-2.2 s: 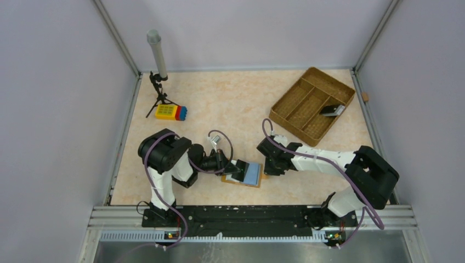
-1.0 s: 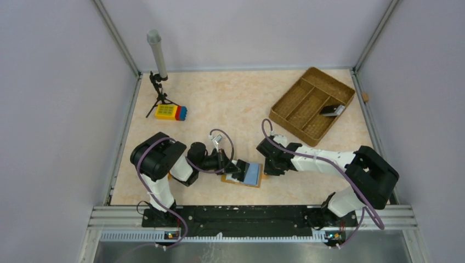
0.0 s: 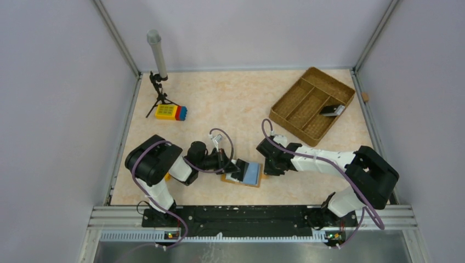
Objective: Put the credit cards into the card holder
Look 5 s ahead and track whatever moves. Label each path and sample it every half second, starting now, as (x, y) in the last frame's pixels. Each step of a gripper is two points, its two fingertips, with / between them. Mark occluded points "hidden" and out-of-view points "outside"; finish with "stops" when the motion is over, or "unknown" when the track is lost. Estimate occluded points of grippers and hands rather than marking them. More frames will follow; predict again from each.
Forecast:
black credit card: (240, 171) (242, 171) (244, 171) (245, 171) (246, 172) (249, 173) (253, 174) (255, 174) stops
robot's left gripper: (240, 169)/(240, 169) (243, 170)/(243, 170) (242, 170)/(244, 169) (234, 167)/(242, 167) (238, 169)/(245, 170) (243, 172)/(251, 173) (249, 173)/(257, 174) (235, 163)/(251, 167) (228, 168)/(242, 170) (233, 170)/(239, 171) (235, 171)/(237, 172)

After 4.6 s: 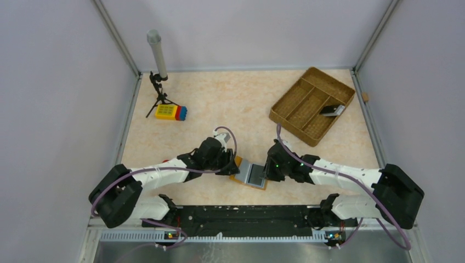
robot's left gripper: (233, 171)/(239, 171) (235, 172)/(237, 172) (236, 172)/(237, 172) (237, 172)/(237, 172) (237, 172)/(238, 172) (237, 173)/(238, 173) (233, 171)/(236, 171) (213, 163)/(230, 162) (198, 129)/(217, 129) (186, 132)/(207, 133) (186, 132)/(207, 133)
robot's right gripper: (261, 176)/(263, 177) (261, 177)/(263, 178) (261, 178)/(262, 178) (258, 175)/(259, 175) (255, 172)/(256, 173) (247, 167)/(249, 167) (252, 169)/(256, 170) (266, 161)/(280, 163) (306, 124)/(324, 131) (328, 113)/(346, 120) (332, 111)/(347, 117)

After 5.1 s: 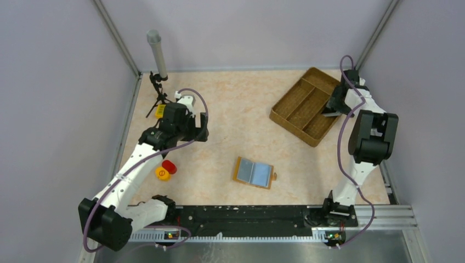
black credit card: (331, 110) (331, 110) (331, 110) (331, 111) (333, 111) (335, 113) (336, 114) (335, 115) (334, 112) (335, 109) (334, 100)
robot's right gripper: (333, 111)/(347, 116) (338, 109)/(348, 113) (332, 110)/(346, 115) (332, 112)/(345, 117) (336, 113)/(346, 117) (339, 114)/(345, 116) (341, 113)/(346, 115) (342, 116)/(348, 118) (344, 117)/(346, 118) (344, 105)/(344, 105) (337, 97)/(337, 97)

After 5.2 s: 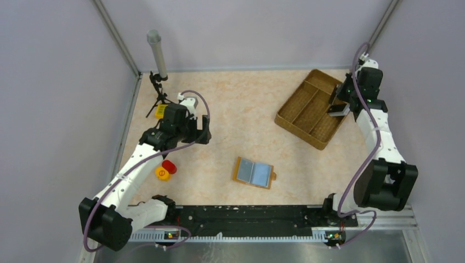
black credit card: (333, 95) (285, 107) (256, 118) (251, 122) (248, 125) (254, 141) (258, 158) (256, 171) (255, 173) stops
robot's left gripper: (190, 134)/(210, 136) (212, 130)/(227, 134) (237, 126)/(243, 128) (247, 128)/(248, 129) (248, 129)/(248, 129) (249, 129)/(250, 130) (226, 157)/(239, 156) (229, 168)/(238, 167) (233, 171)/(237, 170) stops
robot's right gripper: (338, 91)/(338, 91) (290, 103)/(291, 103) (262, 112)/(263, 112) (256, 114)/(256, 114) (253, 122)/(255, 120) (251, 127)/(251, 127) (259, 165)/(259, 166) (258, 174)/(258, 174) (256, 174)/(256, 174) stops

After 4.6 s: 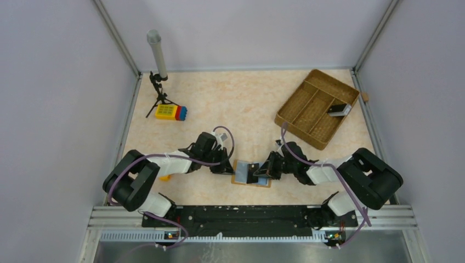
black credit card: (253, 173) (251, 173) (253, 171) (252, 171) (249, 171) (249, 171) (248, 171) (242, 170) stops
robot's left gripper: (234, 173)/(234, 173) (234, 173)/(234, 173) (234, 172)/(234, 172) (234, 172)/(234, 172) (234, 172)/(234, 172) (233, 172)/(233, 172) (233, 172)/(233, 172) (233, 172)/(233, 172) (221, 167)/(235, 165) (200, 130)/(219, 131) (192, 132)/(213, 134)
robot's right gripper: (254, 174)/(254, 174) (253, 173)/(253, 173) (255, 172)/(255, 172) (254, 171)/(254, 171) (251, 173)/(251, 173) (251, 169)/(258, 171) (253, 173)/(257, 174) (245, 172)/(248, 172) (253, 150)/(269, 150) (321, 116)/(338, 124) (340, 109)/(356, 117)

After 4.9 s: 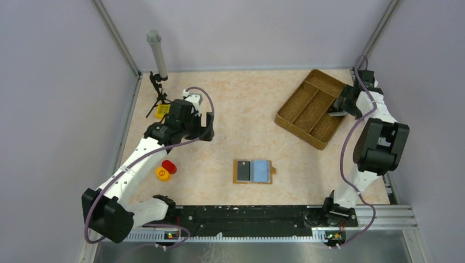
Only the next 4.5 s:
stack of credit cards: (339, 110) (339, 110) (340, 110) (340, 110) (340, 110) (341, 111) (344, 112) (346, 113) stops
robot's right gripper: (339, 110)/(355, 118) (340, 109)/(355, 116) (350, 108)/(361, 113) (347, 109)/(356, 113) (339, 110)/(353, 116) (340, 113)/(351, 118) (344, 114)/(353, 118) (346, 114)/(354, 118) (351, 114)/(355, 116) (352, 113)/(355, 114)

